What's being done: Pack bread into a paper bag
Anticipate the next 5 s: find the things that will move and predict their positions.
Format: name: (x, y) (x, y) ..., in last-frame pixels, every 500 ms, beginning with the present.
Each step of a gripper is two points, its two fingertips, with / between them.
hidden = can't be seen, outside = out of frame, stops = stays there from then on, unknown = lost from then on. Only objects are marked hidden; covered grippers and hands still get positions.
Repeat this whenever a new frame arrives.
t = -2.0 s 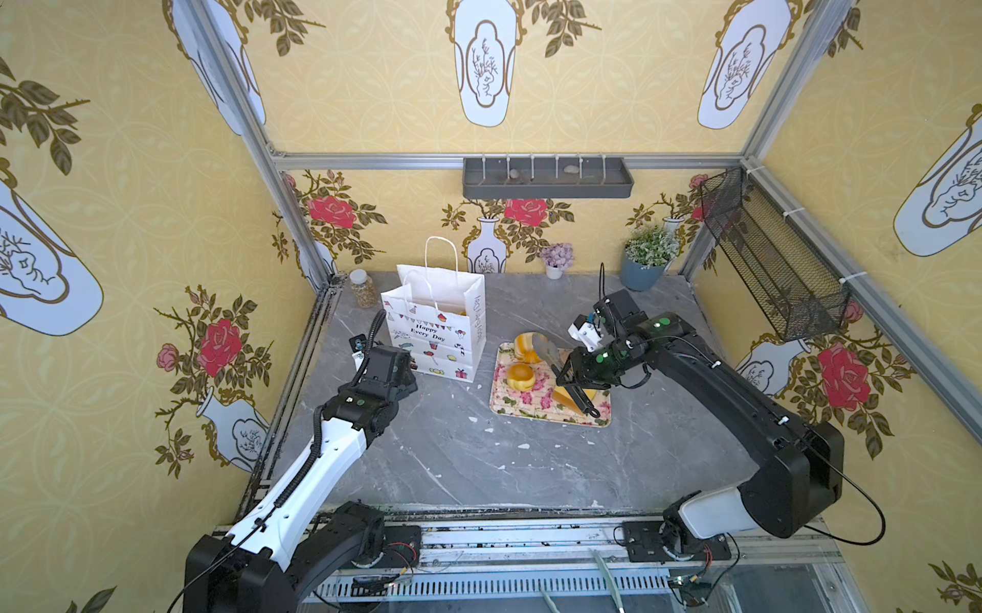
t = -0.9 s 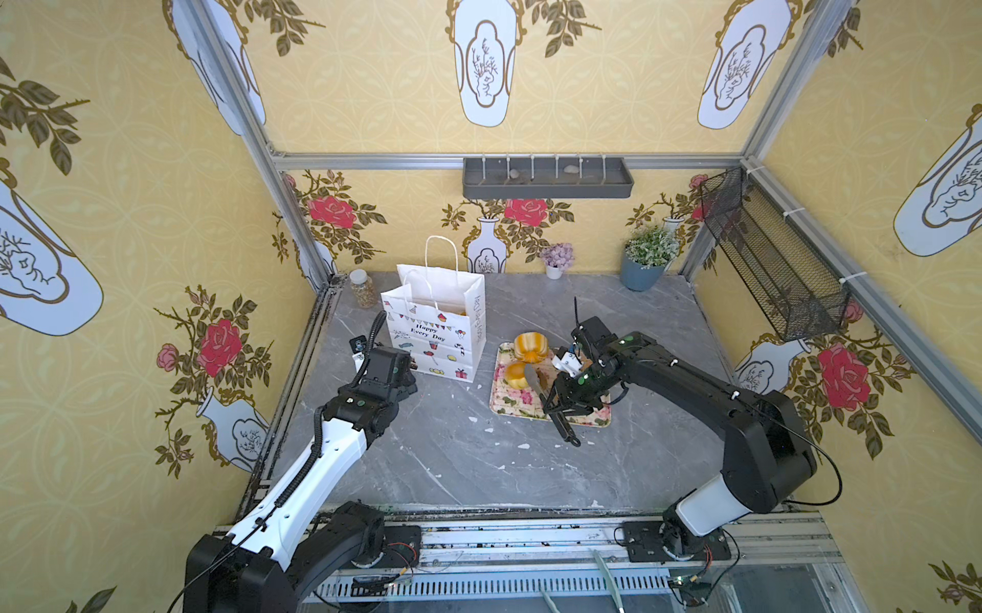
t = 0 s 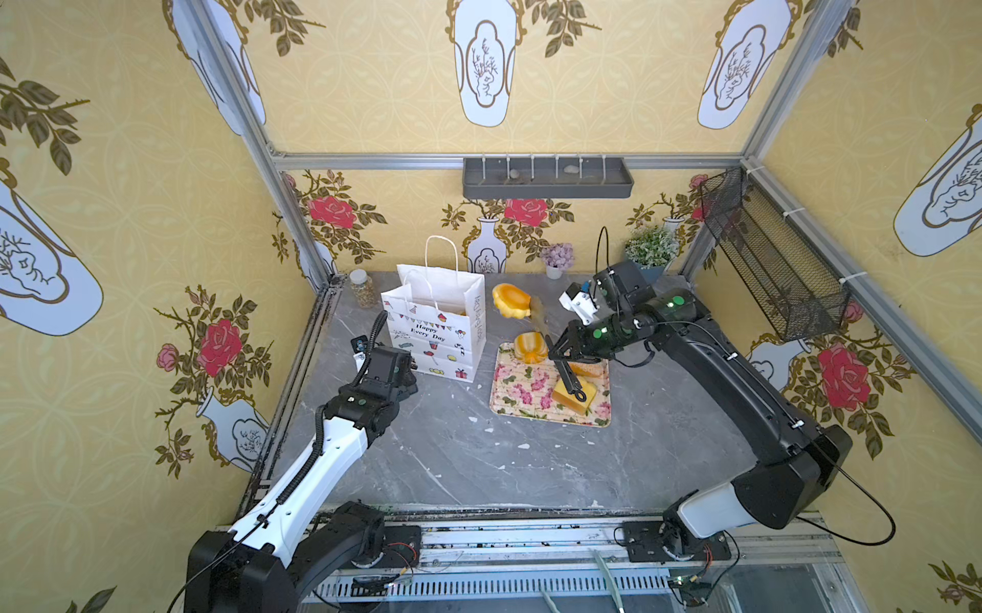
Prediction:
black kitchen tongs: (554, 354) (514, 333) (496, 320) (494, 320) (515, 332) (537, 344) (554, 356) (553, 364) (552, 372) (548, 373) (542, 369)
small golden bun: (513, 300) (466, 288) (445, 280) (445, 282) hidden hidden hidden hidden hidden hidden hidden
robot's right gripper: (551, 356)/(555, 356) (512, 340)/(517, 339) (494, 331)/(499, 331) (492, 331)/(497, 330) (484, 331)/(497, 330) (504, 333)/(517, 332) (553, 372)/(566, 374) (555, 378)/(566, 384) (548, 375)/(556, 384) (547, 380)/(555, 390) (536, 375)/(544, 386)

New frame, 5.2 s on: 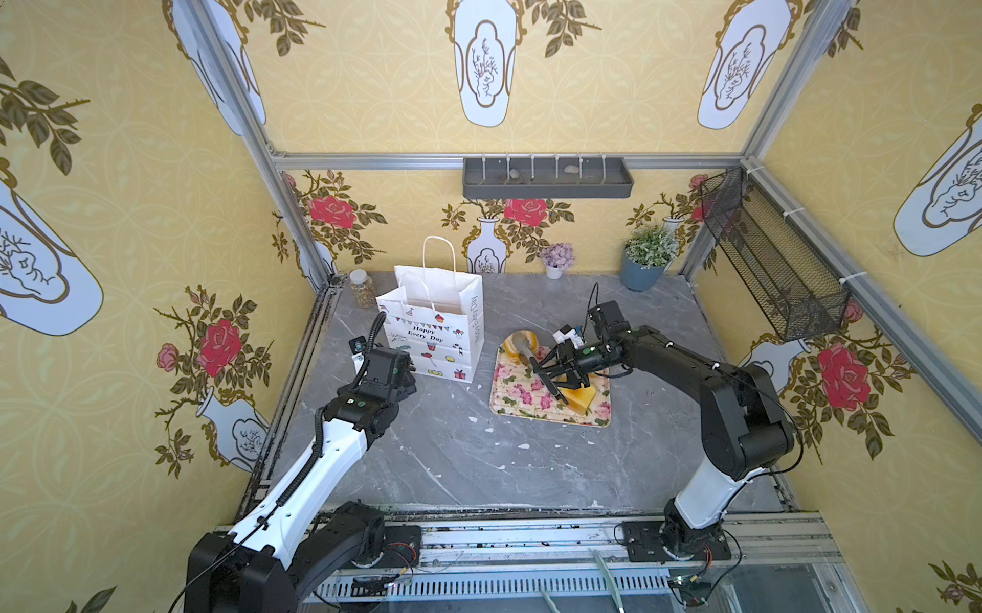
black kitchen tongs: (539, 366) (542, 371) (549, 332) (513, 317) (483, 318) (470, 318) (464, 311) (465, 319) (464, 319) (493, 327) (556, 364)
striped round bread: (522, 345) (523, 346) (528, 296) (485, 275) (451, 277) (439, 280) (433, 271) (435, 283) (427, 300) hidden hidden
robot's right gripper: (534, 371)/(541, 381) (537, 374)/(539, 377) (544, 339)/(547, 342) (511, 322)/(514, 324) (478, 325)/(481, 327) (466, 329)/(470, 331) (462, 319)/(465, 321) (462, 328)/(465, 331) (462, 327)/(469, 333) (480, 315)/(486, 321) (550, 365)/(557, 373)

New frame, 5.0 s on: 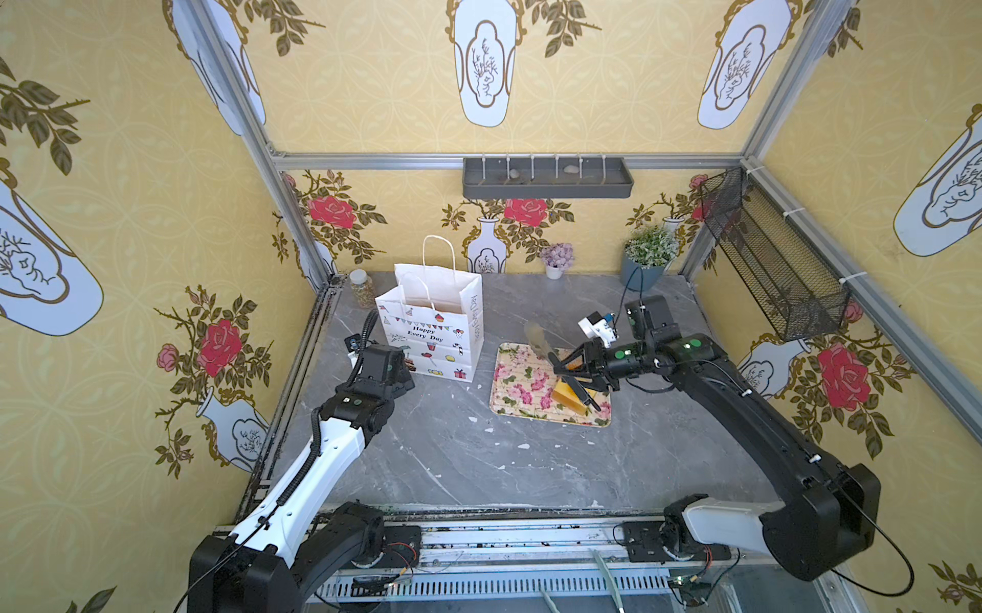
black kitchen tongs: (560, 366) (589, 415) (601, 430) (608, 437) (607, 432) (606, 429) (608, 415) (601, 377) (551, 335) (502, 322) (484, 322)
square toast slice: (574, 392) (574, 392) (574, 392) (574, 391) (574, 391) (575, 389) (580, 374) (572, 326) (516, 283) (452, 268) (435, 275)
robot's right gripper: (554, 370)/(561, 378) (586, 422)/(594, 434) (596, 435)/(606, 448) (602, 440)/(612, 455) (602, 429)/(611, 443) (600, 430)/(605, 439) (602, 417)/(605, 422) (597, 381)/(600, 385) (548, 342)/(551, 345) (502, 328)/(504, 330) (485, 331)/(487, 333)

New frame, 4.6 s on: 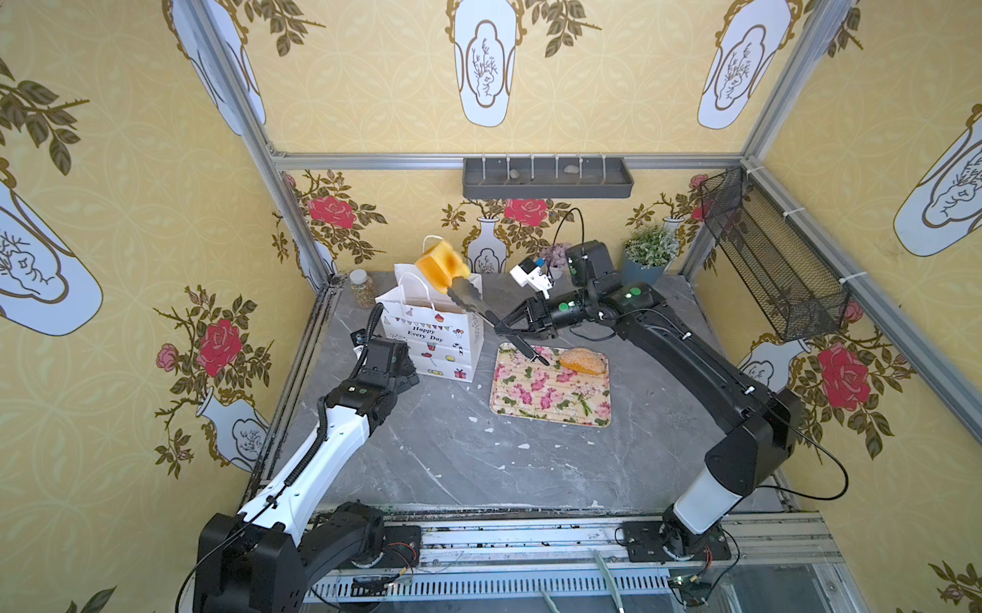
black kitchen tongs: (496, 320) (482, 322) (479, 325) (482, 323) (498, 321) (558, 342) (592, 379) (600, 391) (606, 391) stops
square toast slice: (443, 267) (434, 276) (431, 284) (430, 293) (427, 308) stops
robot's right gripper: (497, 329)/(499, 331) (484, 331)/(487, 333) (481, 334)/(484, 336) (481, 333)/(486, 339) (493, 324)/(498, 329) (555, 346)/(559, 354) (590, 381)/(594, 394) (595, 393)/(598, 409) (602, 392)/(604, 408) (600, 385)/(603, 400) (602, 389)/(603, 393)

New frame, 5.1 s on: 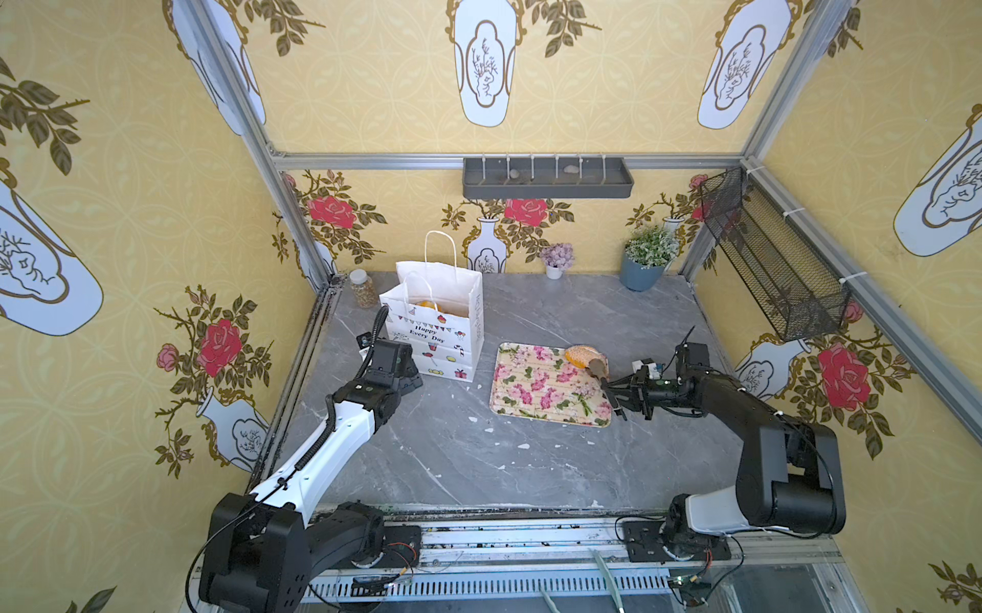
black kitchen tongs: (608, 388) (606, 371) (562, 328) (516, 315) (482, 315) (474, 315) (471, 314) (477, 308) (536, 319) (591, 343) (624, 377)
oval bread roll: (585, 359) (580, 334) (526, 288) (476, 274) (439, 276) (431, 280) (428, 283) (424, 305) stops
robot's right gripper: (602, 389)/(603, 393) (600, 370)/(602, 376) (556, 333)/(559, 338) (512, 318)/(515, 321) (479, 323)/(482, 327) (472, 325)/(475, 328) (470, 322)/(475, 328) (473, 312)/(480, 320) (524, 310)/(529, 319) (590, 347)/(597, 356) (613, 379)/(620, 385)

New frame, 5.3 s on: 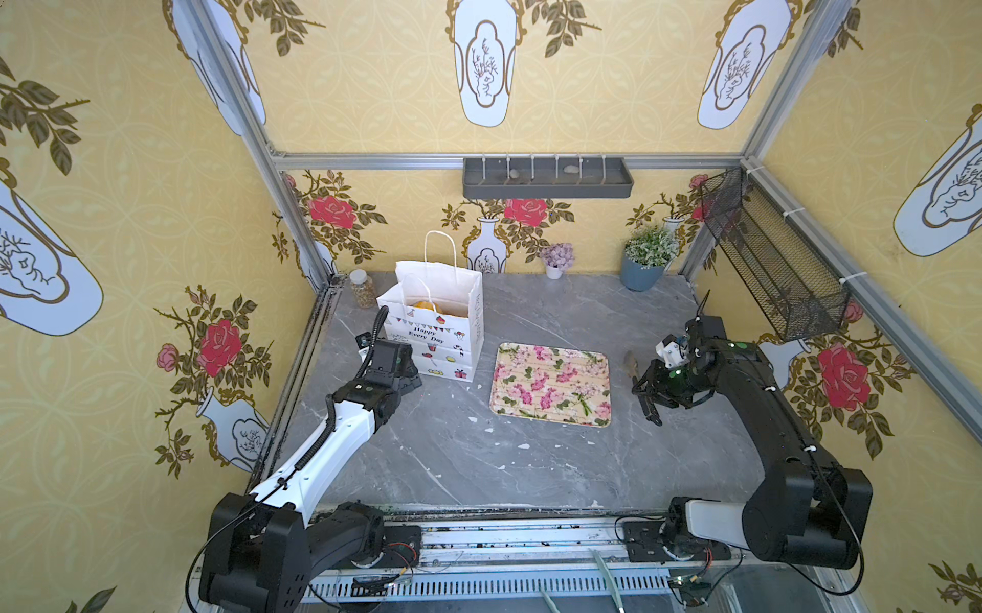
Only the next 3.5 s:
robot's left gripper: (368, 386)/(405, 370) (367, 386)/(405, 369) (367, 386)/(405, 369) (367, 386)/(405, 370) (365, 375)/(404, 360) (363, 376)/(402, 368) (362, 367)/(400, 360) (378, 371)/(415, 370)
robot's right gripper: (633, 391)/(642, 396) (645, 401)/(653, 405) (634, 399)/(643, 402) (619, 395)/(648, 403) (623, 369)/(661, 377) (634, 367)/(672, 374) (627, 372)/(664, 374) (621, 375)/(657, 373)

